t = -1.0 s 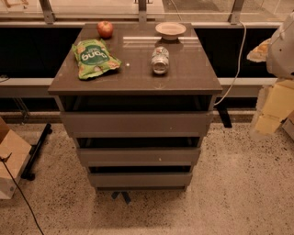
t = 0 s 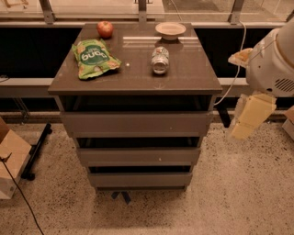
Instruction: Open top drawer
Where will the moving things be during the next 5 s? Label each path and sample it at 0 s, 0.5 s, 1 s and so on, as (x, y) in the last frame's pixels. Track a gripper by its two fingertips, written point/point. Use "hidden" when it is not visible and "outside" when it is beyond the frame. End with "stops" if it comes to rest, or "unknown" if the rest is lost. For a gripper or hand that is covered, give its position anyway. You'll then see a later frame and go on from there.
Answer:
gray drawer: (137, 115) (137, 115) (137, 115) (137, 115) (137, 115) (137, 115) (137, 115) (137, 115) (137, 116) (136, 121) (136, 125)
robot gripper: (234, 140)/(229, 60) (213, 143)/(213, 73) (193, 147)/(197, 86) (188, 148)/(194, 92) (183, 150)/(191, 98) (175, 149)/(185, 104) (171, 146)/(181, 108) (168, 143)/(177, 115) (169, 138)/(174, 124) (173, 136)/(175, 131) (175, 142)/(176, 136)

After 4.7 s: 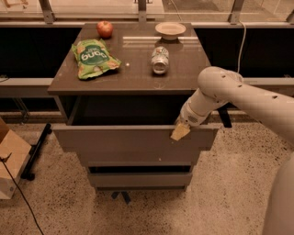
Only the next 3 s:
gray drawer: (136, 123) (136, 126) (136, 128) (135, 131) (135, 133) (135, 140) (135, 140)
robot gripper: (173, 139)/(175, 133) (176, 143)/(177, 137) (177, 154)/(180, 141) (178, 169)/(184, 145) (179, 184)/(187, 149) (181, 197)/(192, 155) (181, 201)/(192, 156)

